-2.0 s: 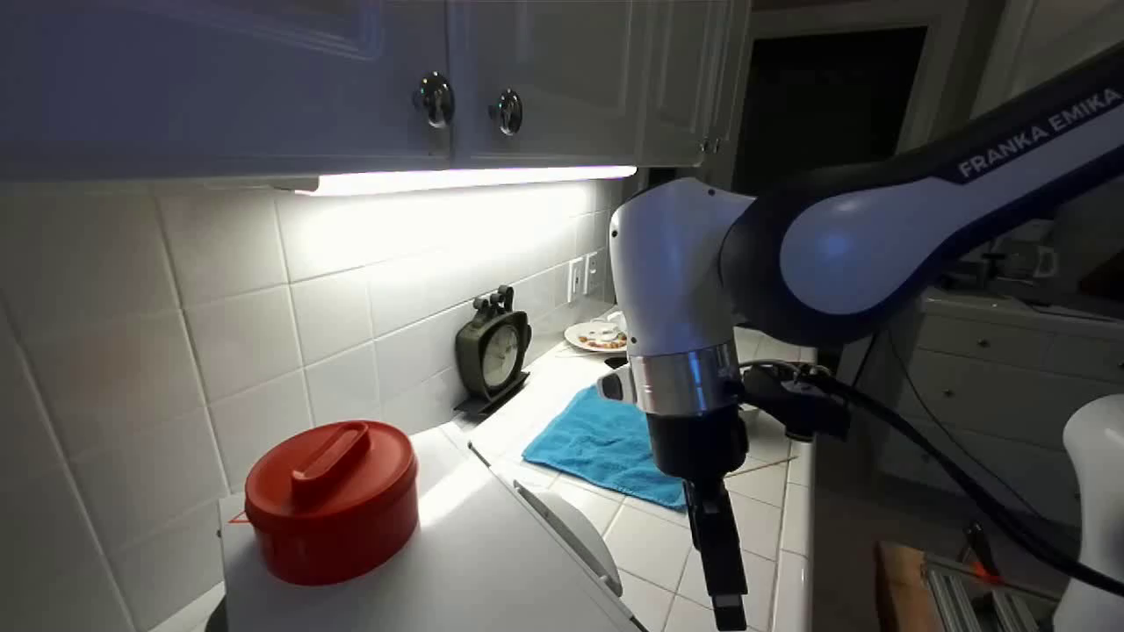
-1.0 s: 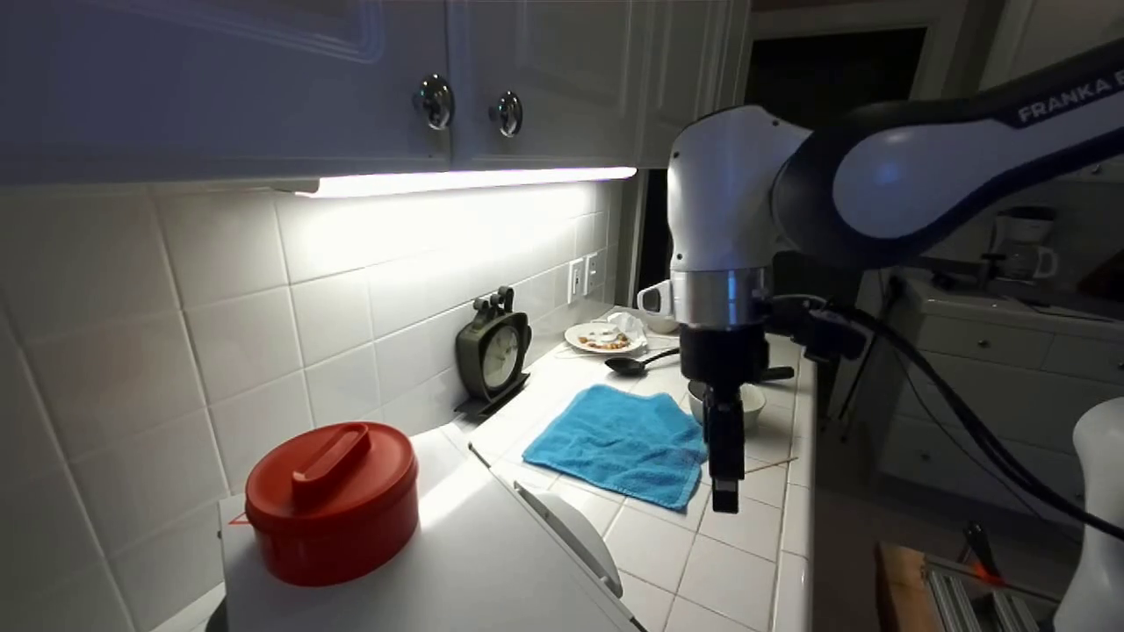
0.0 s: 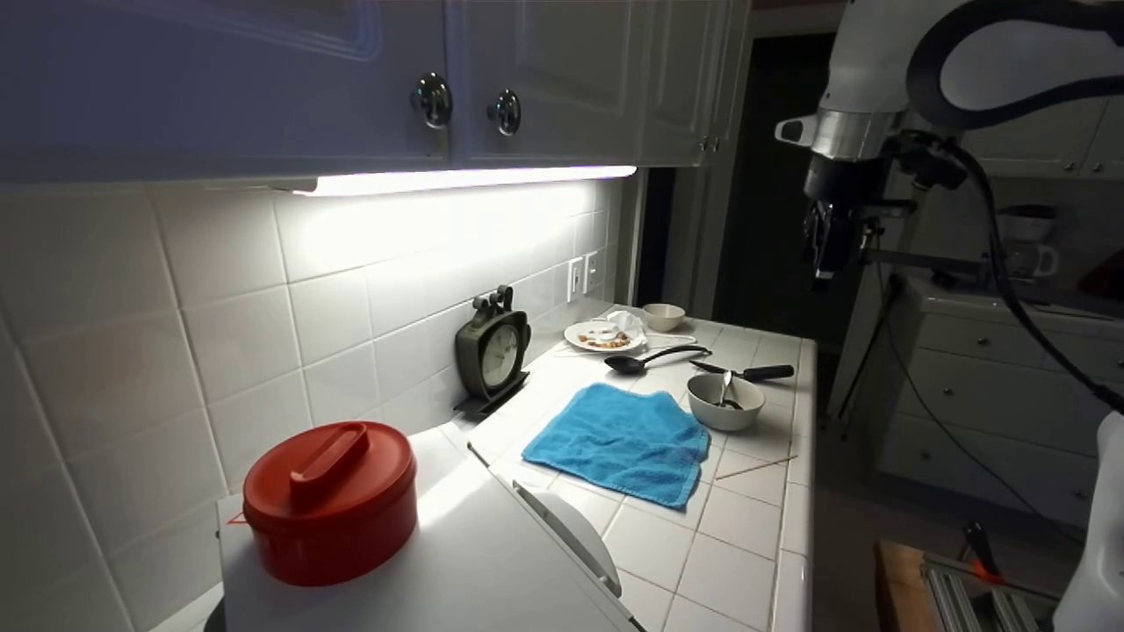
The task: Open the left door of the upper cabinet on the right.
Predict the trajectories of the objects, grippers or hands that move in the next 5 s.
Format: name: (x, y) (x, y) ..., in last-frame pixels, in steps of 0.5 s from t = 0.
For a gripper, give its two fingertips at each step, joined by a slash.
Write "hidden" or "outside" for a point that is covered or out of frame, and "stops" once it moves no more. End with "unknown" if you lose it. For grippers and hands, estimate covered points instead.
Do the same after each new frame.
gripper: (808, 260)/(814, 289) (808, 223)/(810, 251) (810, 215)/(810, 241) (814, 184)/(809, 202) (778, 144)/(766, 155) (748, 132)/(733, 133) (744, 133)/(728, 132) (745, 141)/(732, 136) (740, 148)/(729, 146) (723, 145)/(716, 144) (718, 141)/(710, 141)

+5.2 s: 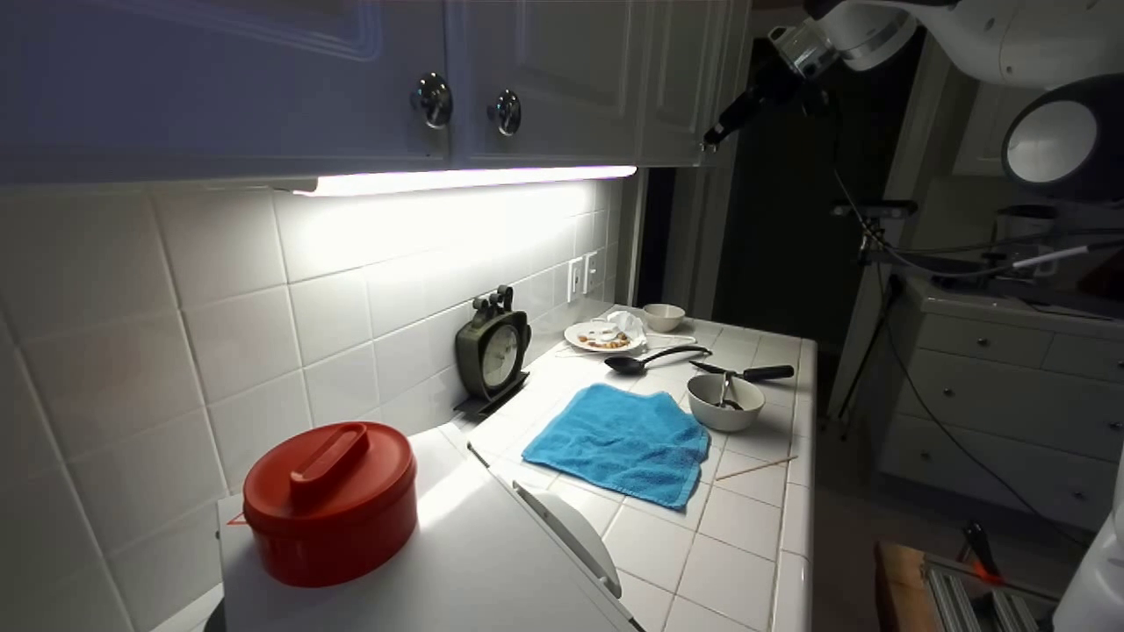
white cabinet door with knob: (680, 81) (680, 81) (680, 81) (680, 81) (692, 81) (703, 81) (715, 81) (727, 82) (741, 83) (760, 84) (778, 84)
gripper: (714, 142)/(708, 142) (708, 146)/(703, 146) (703, 150)/(700, 150) (707, 150)/(704, 149) (731, 151)/(726, 149) (756, 151)/(747, 149) (777, 151)/(766, 148) (800, 152)/(788, 147) (825, 153)/(811, 146) (853, 154)/(840, 145) (884, 155)/(871, 145)

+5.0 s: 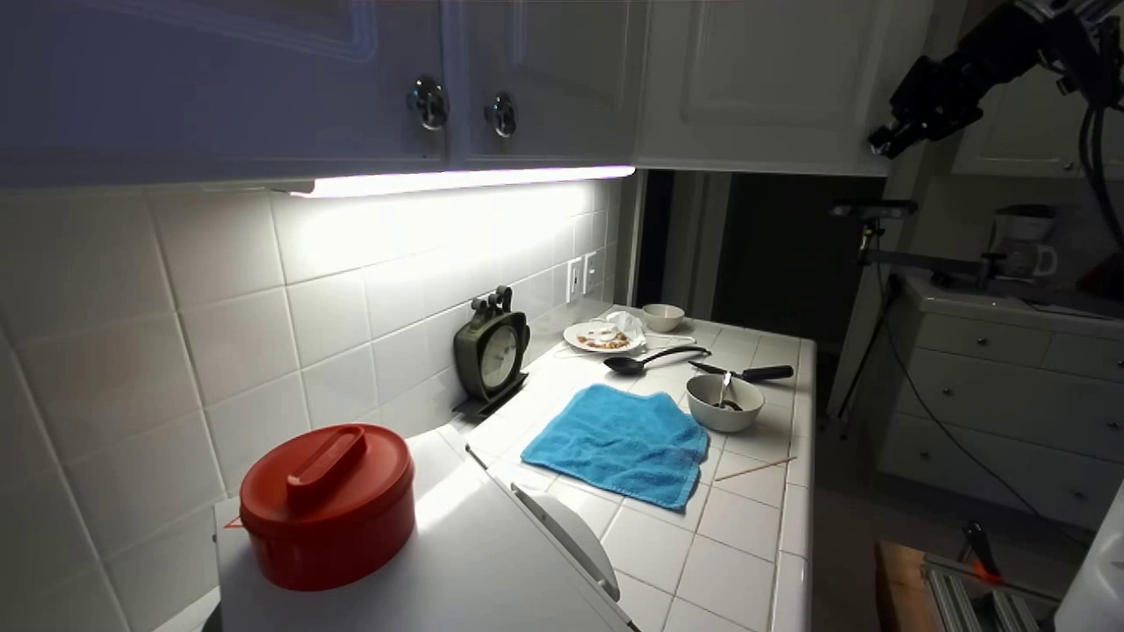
white cabinet door with knob: (778, 84) (805, 84) (815, 86) stops
gripper: (884, 155)/(871, 145) (923, 153)/(901, 136) (942, 141)/(926, 129) (939, 140)/(922, 135) (933, 109)/(911, 123) (850, 81)/(838, 105) (868, 96)/(888, 100) (945, 35)/(996, 11) (954, 29)/outside (1073, 37)/outside outside

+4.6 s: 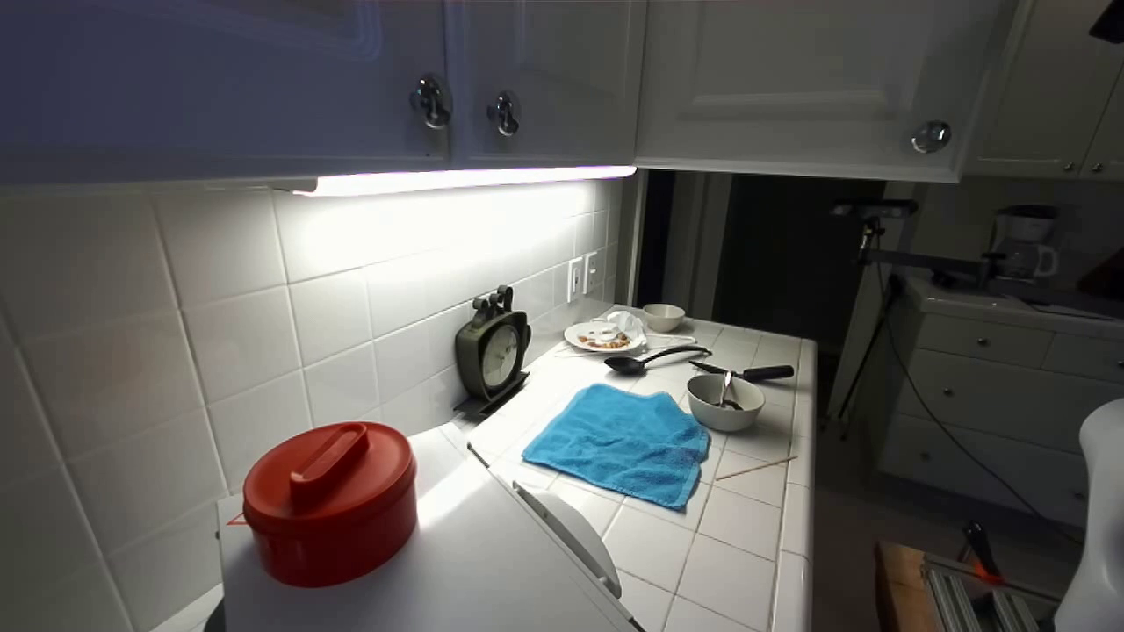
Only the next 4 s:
gripper: (1097, 38)/outside outside outside (1104, 69)/outside (1005, 42)/(1048, 37) (957, 46)/(999, 39) (960, 43)/(1020, 28) (1057, 56)/outside outside

